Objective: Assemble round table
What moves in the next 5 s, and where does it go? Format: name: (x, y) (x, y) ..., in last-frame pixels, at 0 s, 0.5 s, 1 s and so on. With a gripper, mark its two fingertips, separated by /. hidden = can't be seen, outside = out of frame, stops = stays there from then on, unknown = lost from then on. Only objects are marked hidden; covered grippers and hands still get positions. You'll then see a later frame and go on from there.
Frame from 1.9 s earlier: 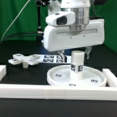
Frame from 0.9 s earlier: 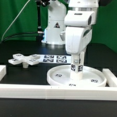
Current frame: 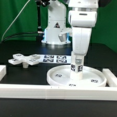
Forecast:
gripper: (79, 63)/(78, 59) (75, 62)/(80, 59) (73, 61)/(83, 59) (71, 60)/(83, 60) (71, 60)/(83, 61) (72, 59)/(81, 62) (74, 59)/(80, 62) (74, 57)/(88, 61) (72, 59)/(90, 60) (68, 49)/(85, 49) (60, 50)/(78, 50)

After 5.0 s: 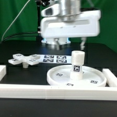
white cross-shaped table base: (25, 60) (25, 60) (25, 60) (25, 60) (25, 60) (25, 60) (25, 60) (25, 60) (25, 60) (24, 60) (33, 56)
gripper: (60, 50)/(78, 50) (40, 53)/(57, 53) (26, 55)/(43, 55) (24, 56)/(41, 55) (19, 55)/(36, 56) (16, 56)/(32, 56) (15, 56)/(32, 57) (15, 57)/(32, 58) (16, 58)/(32, 59) (17, 59)/(31, 59) (18, 59)/(30, 59)

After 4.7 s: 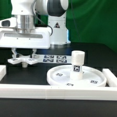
white cross-shaped table base: (24, 60) (39, 54) (56, 48) (74, 41) (77, 37) (77, 39) (78, 43) (79, 44) (78, 46) (78, 48) (78, 49)
gripper: (18, 59)/(30, 59) (21, 58)/(32, 58) (56, 45)/(68, 45) (66, 41)/(79, 41) (69, 36)/(83, 36) (70, 39)/(84, 39) (70, 42)/(84, 41) (71, 43)/(85, 43) (71, 44)/(85, 44) (71, 48)/(84, 47) (70, 48)/(84, 48)

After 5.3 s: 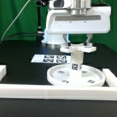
gripper: (70, 48)/(84, 48) (71, 47)/(84, 48) (72, 47)/(83, 48) (73, 47)/(80, 48) (77, 47)/(77, 49) (79, 47)/(75, 49) (81, 40)/(77, 42) (79, 39)/(82, 41) (79, 40)/(92, 41) (75, 43)/(94, 42) (75, 44)/(95, 42)

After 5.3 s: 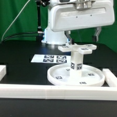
gripper: (74, 44)/(93, 42) (71, 44)/(85, 41) (73, 45)/(81, 42) (76, 47)/(79, 44) (75, 51)/(79, 47) (75, 51)/(78, 48) (74, 51)/(81, 48) (72, 50)/(84, 49) (71, 50)/(84, 50) (72, 49)/(84, 51) (75, 49)/(81, 51)

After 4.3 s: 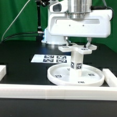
gripper: (72, 50)/(84, 50) (74, 49)/(82, 51) (75, 49)/(81, 51) (77, 43)/(87, 46) (73, 44)/(90, 45) (71, 46)/(91, 46) (70, 47)/(89, 45) (70, 48)/(85, 45) (72, 48)/(83, 45) (74, 48)/(79, 45) (79, 49)/(76, 45)

